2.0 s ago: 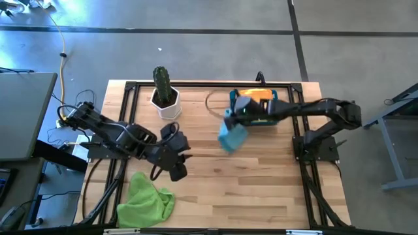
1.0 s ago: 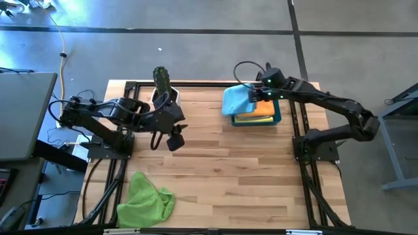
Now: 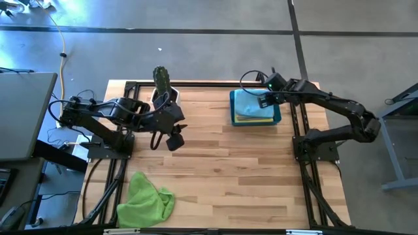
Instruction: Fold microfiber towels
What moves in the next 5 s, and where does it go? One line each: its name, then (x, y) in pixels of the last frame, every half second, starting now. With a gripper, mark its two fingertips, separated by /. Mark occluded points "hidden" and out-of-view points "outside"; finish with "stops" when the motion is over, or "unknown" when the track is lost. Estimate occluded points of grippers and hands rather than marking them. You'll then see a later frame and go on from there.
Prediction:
green microfiber towel: (144, 204) (144, 204) (144, 204) (144, 204) (164, 194) (186, 176) (199, 157) (207, 146) stops
robot's left gripper: (185, 119)/(187, 125) (178, 139)/(180, 143) (150, 191)/(154, 195) (139, 208)/(144, 211) (163, 204)/(166, 207) (200, 166)/(203, 170) (213, 153)/(215, 157) (195, 169)/(195, 174) (192, 161)/(192, 165) (189, 167)/(189, 170) (186, 173)/(186, 173)
robot's right gripper: (268, 99)/(273, 97) (236, 107)/(241, 102) (231, 145)/(233, 137) (232, 158)/(233, 150) (232, 158)/(232, 149) (232, 160)/(232, 151) (234, 155)/(234, 146) (233, 146)/(234, 138) (233, 143)/(232, 136) (233, 147)/(231, 142) (229, 157)/(225, 153)

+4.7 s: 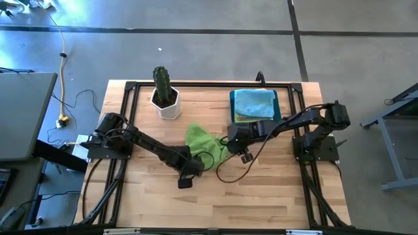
green microfiber towel: (206, 148) (205, 148) (203, 149) (203, 151) (210, 157) (217, 163) (218, 167) (215, 161) (217, 144) (215, 136) (211, 133)
robot's left gripper: (187, 171)/(187, 171) (185, 174)/(185, 174) (184, 176)/(184, 176) (184, 177)/(184, 177) (194, 186)/(194, 186) (203, 189)/(203, 189) (193, 186)/(193, 186) (185, 169)/(185, 169) (192, 145)/(192, 145) (186, 138)/(186, 138) (186, 129)/(186, 129)
robot's right gripper: (232, 151)/(230, 146) (228, 154)/(225, 150) (224, 147)/(221, 144) (230, 148)/(230, 148) (240, 153)/(240, 153) (249, 144)/(249, 144) (249, 145)/(249, 145) (248, 137)/(248, 137) (249, 115)/(249, 115) (249, 124)/(249, 124) (243, 121)/(243, 121)

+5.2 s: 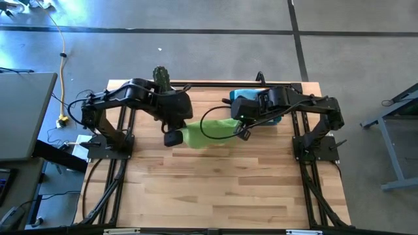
green microfiber towel: (210, 133) (208, 128) (206, 123) (204, 117) (204, 128) (202, 143) (202, 159) stops
robot's left gripper: (185, 127)/(185, 127) (182, 118)/(182, 118) (172, 120)/(172, 120) (171, 104)/(171, 104) (170, 128)/(170, 128) (173, 162)/(173, 162) (172, 184)/(172, 184) (175, 190)/(175, 190) (171, 176)/(171, 176) (168, 161)/(168, 161) (170, 156)/(170, 156)
robot's right gripper: (243, 119)/(243, 119) (243, 113)/(243, 113) (248, 115)/(248, 115) (249, 99)/(249, 99) (246, 123)/(246, 123) (245, 160)/(245, 160) (244, 176)/(244, 176) (244, 183)/(244, 183) (235, 161)/(235, 161) (231, 149)/(231, 149) (230, 142)/(230, 142)

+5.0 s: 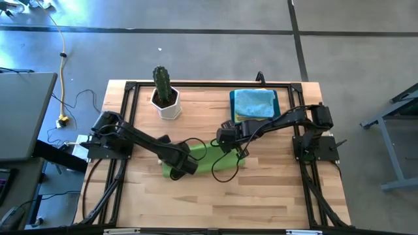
green microfiber towel: (203, 160) (203, 160) (203, 159) (205, 158) (214, 155) (219, 155) stops
robot's left gripper: (170, 156)/(170, 156) (168, 153)/(168, 155) (164, 151)/(166, 154) (159, 162)/(160, 166) (158, 163)/(160, 167) (160, 165)/(162, 169) (170, 164)/(171, 168) (174, 176)/(176, 179) (182, 193)/(183, 197) (174, 197)/(173, 201) (169, 187)/(168, 191)
robot's right gripper: (230, 142)/(230, 142) (230, 141)/(229, 139) (237, 146)/(237, 142) (241, 157)/(241, 152) (250, 157)/(250, 152) (260, 149)/(261, 145) (222, 154)/(223, 150) (212, 168)/(211, 160) (200, 185)/(198, 177) (192, 178)/(192, 169) (190, 179)/(190, 171)

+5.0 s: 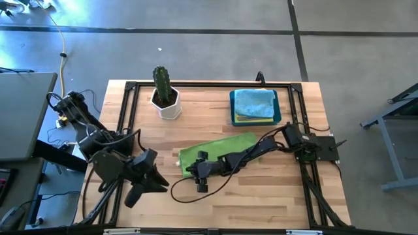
green microfiber towel: (219, 155) (221, 155) (224, 155) (226, 155) (233, 152) (240, 150) (241, 149) (235, 150) (236, 150) (241, 149) (242, 148)
robot's left gripper: (169, 187)/(168, 191) (170, 186)/(169, 190) (170, 185)/(169, 189) (171, 183)/(170, 187) (170, 181)/(169, 186) (168, 176)/(166, 181) (166, 166)/(165, 171) (167, 163)/(166, 168) stops
robot's right gripper: (190, 179)/(190, 171) (193, 173)/(193, 169) (195, 181)/(195, 181) (210, 166)/(210, 166) (221, 153)/(221, 153) (244, 142)/(244, 142) (250, 140)/(251, 139) (214, 152)/(214, 152) (234, 145)/(234, 145) (246, 147)/(246, 147) (250, 147)/(250, 147)

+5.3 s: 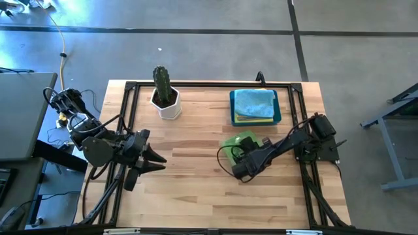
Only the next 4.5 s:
robot's left gripper: (167, 163)/(166, 168) (167, 162)/(166, 167) (168, 158)/(167, 163) (168, 158)/(167, 163) (168, 159)/(167, 163) (168, 159)/(167, 164) (168, 163)/(168, 168) (174, 166)/(174, 170) (177, 164)/(178, 169) (178, 159)/(179, 164)
robot's right gripper: (249, 144)/(249, 144) (255, 147)/(257, 145) (251, 149)/(256, 146) (245, 148)/(250, 145) (265, 137)/(271, 135) (237, 161)/(241, 155) (254, 166)/(256, 158) (255, 163)/(256, 156) (257, 165)/(256, 158) (252, 157)/(253, 150)

